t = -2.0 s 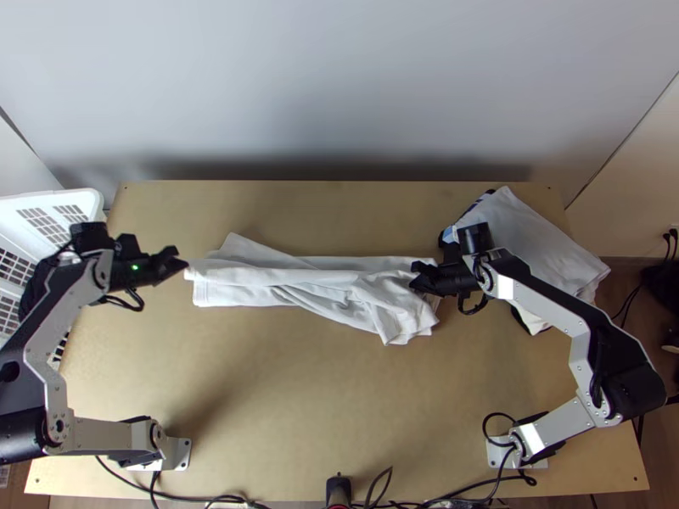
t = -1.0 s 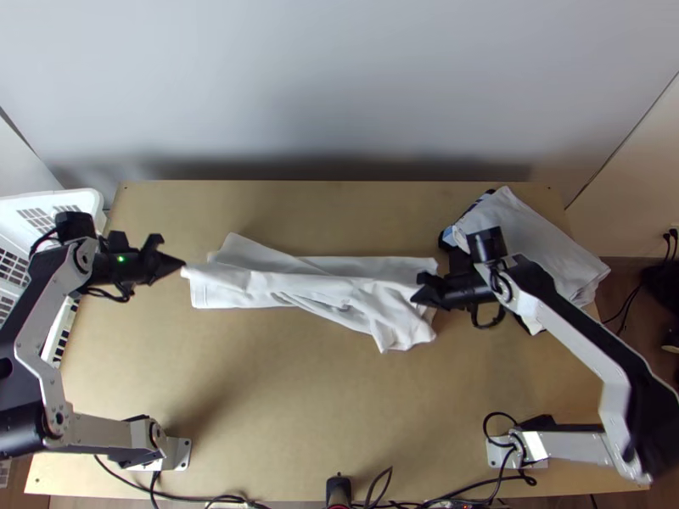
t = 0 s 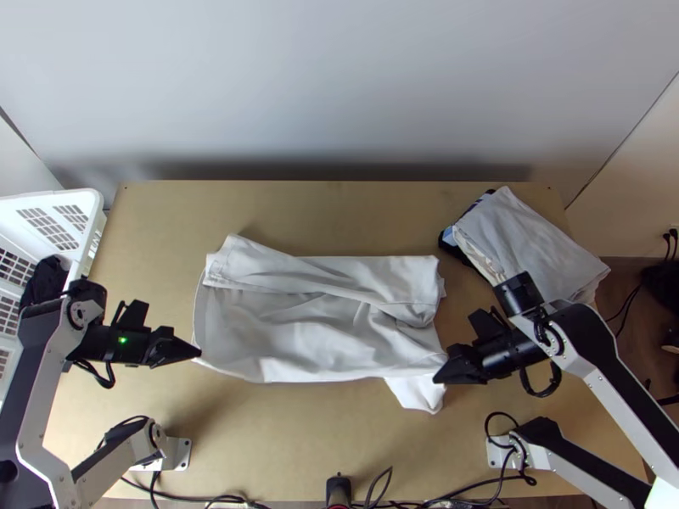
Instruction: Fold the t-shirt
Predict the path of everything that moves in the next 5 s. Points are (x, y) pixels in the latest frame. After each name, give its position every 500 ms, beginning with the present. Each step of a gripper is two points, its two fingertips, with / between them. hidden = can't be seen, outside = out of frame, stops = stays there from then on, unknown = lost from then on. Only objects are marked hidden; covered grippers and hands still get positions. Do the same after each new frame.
white t-shirt: (320, 318) (324, 319) (326, 315) (326, 306) (325, 301) (324, 297) stops
robot's left gripper: (202, 356)/(202, 356) (198, 355)/(198, 355) (197, 322)/(197, 322) (198, 292)/(198, 292) (200, 283)/(200, 283) (213, 262)/(213, 262) (211, 266)/(211, 266) (207, 269)/(207, 269) (178, 273)/(197, 254) (187, 301)/(205, 282) (223, 307)/(237, 288)
robot's right gripper: (431, 383)/(431, 383) (449, 401)/(449, 401) (445, 362)/(445, 362) (438, 314)/(438, 315) (429, 284)/(429, 284) (421, 270)/(421, 270) (420, 258)/(430, 267) (360, 247)/(386, 266) (295, 297)/(325, 307) (288, 301)/(319, 307) (288, 299)/(319, 305)

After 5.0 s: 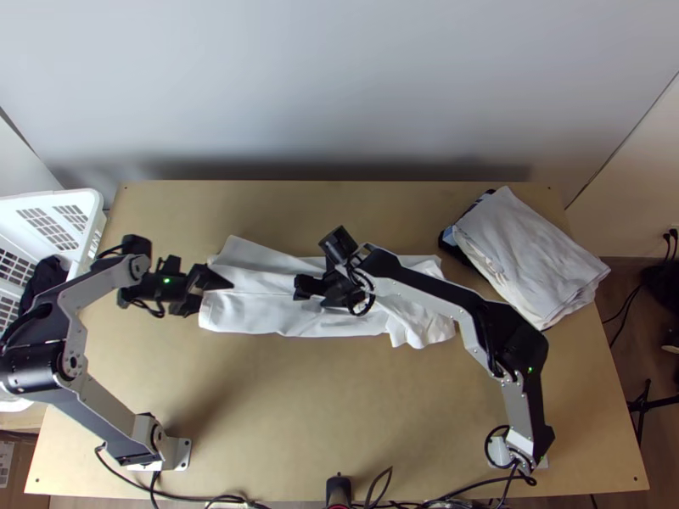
white t-shirt: (324, 294) (304, 291) (284, 288) (260, 287) (270, 285) (289, 284) (306, 284) (316, 286) stops
robot's left gripper: (223, 307)/(237, 288) (244, 278)/(245, 277) (189, 265)/(190, 264) (155, 262)/(156, 261) (209, 257)/(211, 257) (257, 246)/(258, 247) (303, 272)/(305, 273) (337, 277)/(339, 279) (341, 271)/(367, 290) (308, 249)/(336, 257) (215, 237)/(244, 239)
robot's right gripper: (288, 299)/(319, 305) (294, 292)/(324, 299) (333, 262)/(362, 273) (348, 258)/(376, 271) (360, 255)/(388, 268) (378, 251)/(405, 266) (386, 244)/(412, 261) (388, 240)/(414, 256) (388, 237)/(415, 254) (351, 236)/(380, 252) (276, 242)/(307, 259)

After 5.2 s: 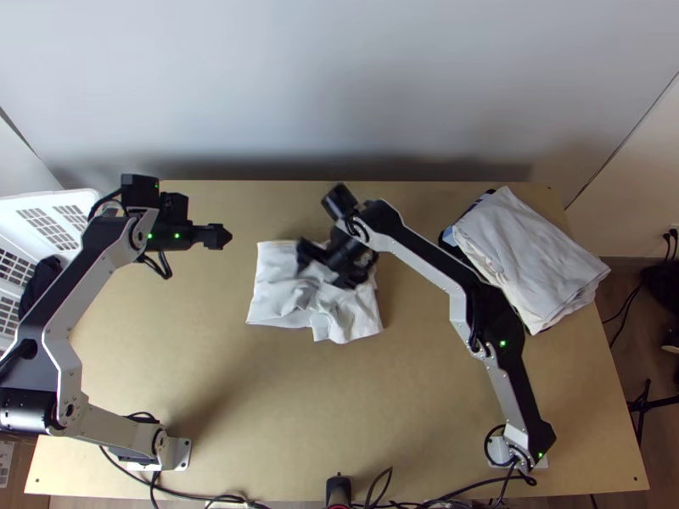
robot's left gripper: (206, 238)/(236, 239) (210, 237)/(238, 238) (231, 245)/(259, 248) (261, 258)/(289, 268) (311, 280)/(337, 297) (354, 283)/(379, 301) (354, 260)/(380, 265) (329, 258)/(354, 261) (292, 275)/(317, 285) (275, 281)/(301, 292) (273, 281)/(299, 292)
robot's right gripper: (289, 277)/(321, 293) (342, 330)/(377, 330) (365, 279)/(391, 291) (369, 255)/(386, 275) (375, 249)/(390, 271) (400, 240)/(412, 265) (397, 243)/(408, 268) (379, 261)/(393, 284) (372, 268)/(386, 291) (362, 266)/(375, 289) (349, 280)/(370, 295)

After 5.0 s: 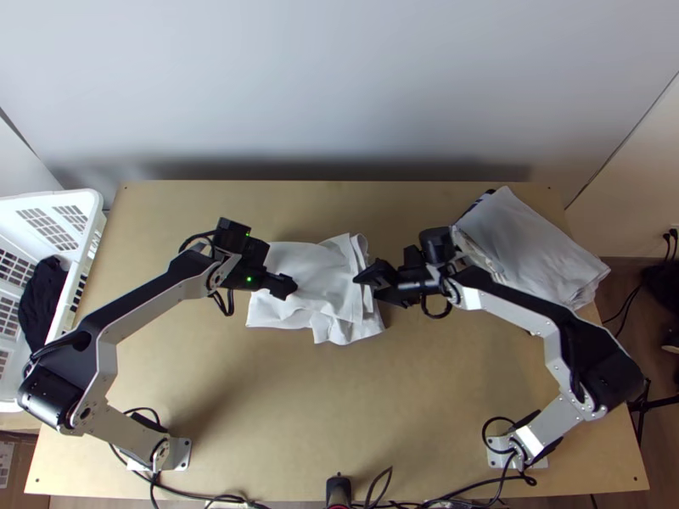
white t-shirt: (316, 287) (318, 287) (319, 283) (319, 278) (318, 273) (361, 210) (459, 185) (511, 194) (519, 200) (526, 221) (528, 228)
robot's left gripper: (273, 281)/(299, 292) (269, 279)/(296, 289) (269, 276)/(295, 286) (258, 271)/(285, 279) (243, 265)/(271, 269) (252, 260)/(280, 263) (251, 258)/(280, 260) (251, 257)/(279, 259) (247, 256)/(275, 258) (244, 254)/(271, 255) (242, 252)/(270, 253)
robot's right gripper: (349, 280)/(370, 295) (363, 271)/(388, 288) (331, 305)/(357, 317) (294, 304)/(310, 311) (317, 275)/(320, 276) (358, 200)/(360, 202) (474, 155)/(476, 158) (514, 180)/(517, 181) (521, 187)/(524, 188) (546, 224)/(548, 226) (551, 251)/(569, 266)

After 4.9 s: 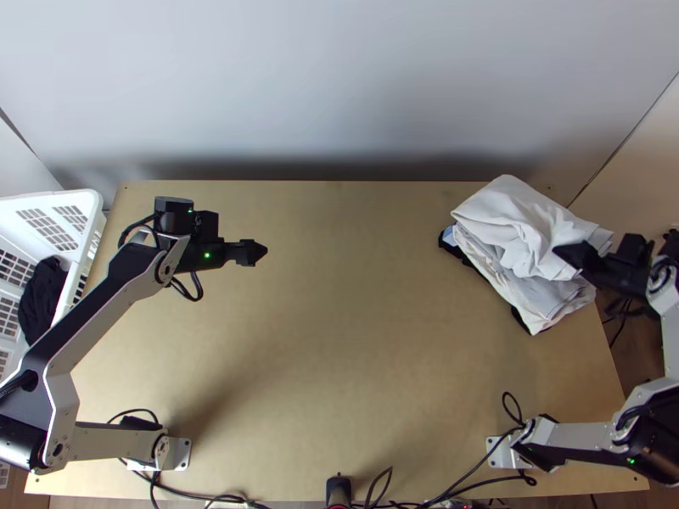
robot's left gripper: (242, 252)/(270, 253) (242, 253)/(269, 254) (245, 255)/(273, 256) (241, 258)/(269, 257) (241, 255)/(268, 254) (237, 254)/(265, 253) (237, 251)/(265, 250) (227, 245)/(255, 243) (172, 242)/(205, 238) (146, 296)/(181, 292) (148, 321)/(183, 318)
robot's right gripper: (549, 245)/(565, 259) (581, 262)/(608, 279) (567, 188)/(612, 192) (504, 205)/(544, 205) (507, 211)/(549, 212) (538, 217)/(583, 222) (553, 244)/(593, 255) (586, 187)/(636, 200) (554, 206)/(612, 208) (524, 286)/(573, 282) (498, 301)/(538, 301)

